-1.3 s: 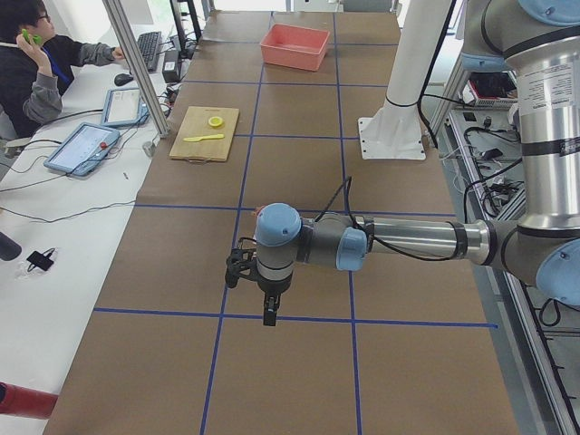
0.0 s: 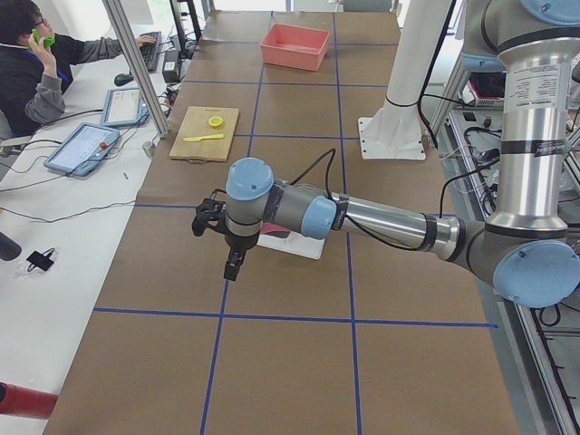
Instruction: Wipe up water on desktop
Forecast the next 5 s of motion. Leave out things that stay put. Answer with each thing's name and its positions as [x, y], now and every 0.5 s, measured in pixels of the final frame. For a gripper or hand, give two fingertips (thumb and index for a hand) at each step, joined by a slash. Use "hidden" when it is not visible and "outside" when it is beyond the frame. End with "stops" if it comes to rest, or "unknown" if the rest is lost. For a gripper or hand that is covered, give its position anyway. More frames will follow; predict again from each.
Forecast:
pink and grey cloth: [272, 224] [272, 224] [272, 224] [272, 224] [272, 224] [272, 224] [270, 218] [265, 196] [261, 169] [259, 138] [257, 106]
green-handled stick tool: [33, 43] [27, 43] [21, 43] [17, 43] [19, 44] [22, 45] stops
left gripper: [229, 280]/[232, 276] [237, 260]/[241, 257] [244, 240]/[249, 237] [251, 222]/[257, 219] [253, 222]/[258, 220] [254, 223]/[258, 220] [255, 217]/[259, 214] [254, 191]/[257, 188] [253, 161]/[256, 159] [253, 128]/[256, 126] [252, 95]/[256, 93]
right gripper: outside outside outside [290, 14]/[292, 14] [290, 14]/[292, 14] [290, 14]/[292, 14] [287, 16]/[289, 16] [276, 22]/[279, 22] [275, 36]/[278, 37] [283, 57]/[287, 59] [291, 78]/[296, 82]
hand on the left: [43, 40]/[32, 35] [35, 39]/[24, 35] [28, 39]/[17, 35] [22, 38]/[11, 35] [24, 39]/[13, 36] [26, 40]/[15, 37] stops
hand on the right: [148, 43]/[156, 39] [129, 58]/[133, 59] [111, 74]/[109, 79] [94, 88]/[89, 96] [95, 87]/[90, 95] [96, 85]/[91, 93] stops

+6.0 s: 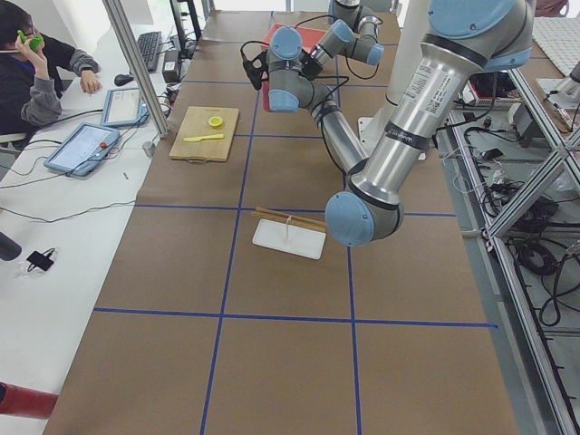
pink and grey cloth: [271, 95] hidden hidden hidden hidden [289, 86] [294, 97] [298, 115] [300, 131] [305, 115] [311, 97]
left gripper: [266, 83]/[270, 82] [264, 104]/[267, 101] [262, 124]/[264, 121] [257, 161]/[260, 157] [249, 221]/[254, 218] [242, 281]/[248, 278] [240, 312]/[246, 310] stops
right gripper: [292, 80]/[295, 82] [288, 75]/[292, 78] [285, 71]/[288, 73] [284, 68]/[287, 71] [288, 69]/[290, 71] [292, 70]/[294, 71] [296, 87]/[298, 87] [300, 106]/[302, 107] [303, 119]/[305, 120] [307, 104]/[308, 105] [310, 88]/[312, 88]

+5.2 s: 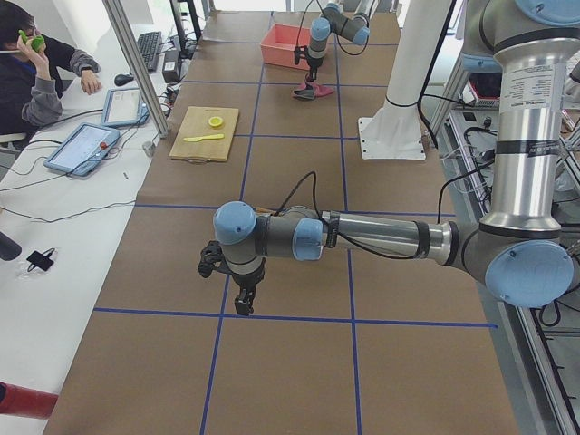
pink and grey cloth: [313, 91] [308, 115] [304, 129] [302, 115] [300, 81] [298, 43] [308, 30] [306, 39] [304, 46] stops
left gripper: [241, 315]/[247, 313] [243, 317]/[249, 314] [245, 319]/[252, 317] [251, 324]/[257, 321] [255, 326]/[259, 322] [259, 328]/[262, 323] [257, 325]/[260, 320] stops
right gripper: [311, 82]/[313, 82] [310, 108]/[312, 109] [308, 122]/[311, 123] [304, 101]/[306, 101] [302, 64]/[305, 65] [301, 25]/[304, 26] [308, 12]/[310, 13] [310, 14]/[312, 14] [311, 14]/[313, 13] [309, 11]/[312, 10] outside

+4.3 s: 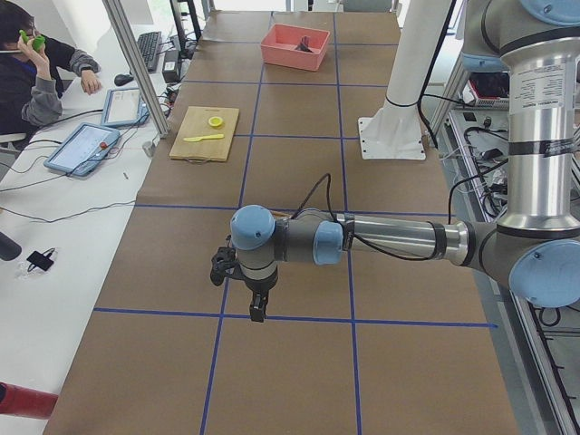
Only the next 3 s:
hand on the left: [32, 40]/[21, 37] [32, 40]/[21, 37] [32, 40]/[21, 37] [33, 41]/[24, 38] [36, 44]/[30, 39] [38, 47]/[37, 41] [41, 51]/[41, 45]

